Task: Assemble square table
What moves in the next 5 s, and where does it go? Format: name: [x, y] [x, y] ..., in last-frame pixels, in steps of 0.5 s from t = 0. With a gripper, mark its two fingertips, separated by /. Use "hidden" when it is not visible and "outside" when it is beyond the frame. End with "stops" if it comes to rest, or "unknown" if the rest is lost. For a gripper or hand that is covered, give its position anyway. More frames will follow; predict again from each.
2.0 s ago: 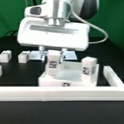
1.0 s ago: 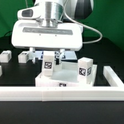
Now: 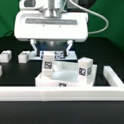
white square tabletop: [66, 76] [66, 76] [66, 76] [66, 76] [66, 76] [67, 76] [71, 75] [74, 74] [72, 73] [71, 73] [71, 73]
white tagged table leg: [48, 65] [48, 65] [48, 65] [48, 65] [48, 65] [47, 65] [51, 65] [59, 65] [68, 66] [74, 67] [74, 67]
white tagged table leg: [85, 71] [85, 71] [85, 71] [85, 71] [85, 71] [86, 71] [90, 68] [97, 65] [97, 61] [96, 60] [96, 59]
gripper: [39, 56]/[62, 56] [39, 60]/[62, 59] [42, 59]/[65, 57] [36, 60]/[59, 58] [35, 61]/[55, 59] [41, 61]/[52, 60] [44, 61]/[54, 60] [52, 61]/[61, 61] [66, 61]/[72, 62] [69, 61]/[76, 63] [67, 61]/[84, 62]

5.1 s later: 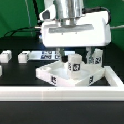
white square tabletop: [71, 73] [71, 73] [71, 73] [71, 73] [70, 73] [67, 73] [65, 74] stops
white tagged table leg: [74, 67] [74, 67] [74, 67] [75, 67] [75, 67] [77, 67] [81, 67] [83, 67] [85, 68] stops
white tagged table leg: [96, 59] [96, 59] [96, 59] [96, 59] [95, 59] [92, 58] [86, 58] stops
gripper: [66, 61]/[85, 62] [66, 63]/[89, 62] [64, 64]/[87, 61] [67, 63]/[80, 62] [69, 63]/[79, 62] [71, 63]/[81, 63] [79, 62]/[87, 63] [81, 62]/[88, 63] [78, 62]/[99, 63] [77, 64]/[100, 62] [77, 65]/[97, 61]

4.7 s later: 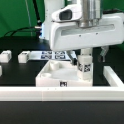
white square tabletop: [65, 75] [65, 75] [66, 75] [66, 75] [70, 76] [71, 77] [73, 76] [73, 76] stops
white tagged table leg: [85, 68] [85, 68] [86, 68] [86, 68] [90, 68] [93, 68] [95, 68] [96, 68] stops
white tagged table leg: [86, 58] [86, 58] [86, 58] [87, 58] [83, 58] [82, 57] [83, 57] stops
gripper: [76, 64]/[99, 61] [75, 65]/[95, 61] [80, 64]/[89, 62] [80, 64]/[90, 63] [82, 64]/[93, 63] [92, 63]/[100, 64] [91, 63]/[103, 64] [87, 64]/[110, 64] [86, 65]/[109, 63] [87, 66]/[107, 62] [91, 65]/[103, 63]

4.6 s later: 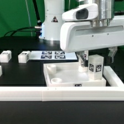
white square tabletop: [73, 76] [74, 76] [75, 76] [79, 76] [84, 75] [83, 75] stops
white tagged table leg: [96, 68] [97, 68] [98, 68] [100, 68] [104, 68] [104, 68] [104, 68] [105, 68] [104, 68] stops
white tagged table leg: [84, 57] [84, 57] [85, 57] [90, 57] [96, 57] stops
gripper: [87, 66]/[107, 62] [92, 65]/[102, 63] [92, 65]/[102, 64] [96, 64]/[106, 64] [98, 64]/[105, 65] [95, 63]/[111, 65] [92, 63]/[115, 63] [93, 65]/[117, 64] [94, 65]/[115, 62] [96, 65]/[112, 63] [99, 64]/[109, 64]

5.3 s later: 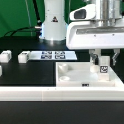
white square tabletop: [84, 75] [84, 75] [84, 75] [84, 75] [84, 75] [84, 75] [84, 75] [84, 75] [84, 75] [80, 74] [77, 73]
white tagged table leg: [104, 69] [104, 69] [105, 69] [105, 69] [105, 69] [105, 69] [105, 69] [105, 69] [104, 69] [100, 69] [96, 68]
gripper: [98, 64]/[109, 64] [98, 64]/[108, 65] [100, 62]/[105, 65] [101, 62]/[103, 65] [98, 62]/[114, 66] [94, 63]/[116, 65] [92, 64]/[115, 64] [94, 64]/[113, 64] [99, 64]/[109, 64] [95, 63]/[106, 64] [90, 62]/[99, 64]

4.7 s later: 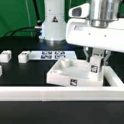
gripper: [92, 62]/[101, 64] [85, 59]/[105, 62] [80, 54]/[103, 57] [77, 53]/[100, 56] [62, 51]/[85, 53] [58, 51]/[81, 52] [47, 59]/[68, 60] [46, 62]/[67, 63] [43, 64]/[63, 66] [42, 65]/[61, 67] [41, 65]/[61, 67]

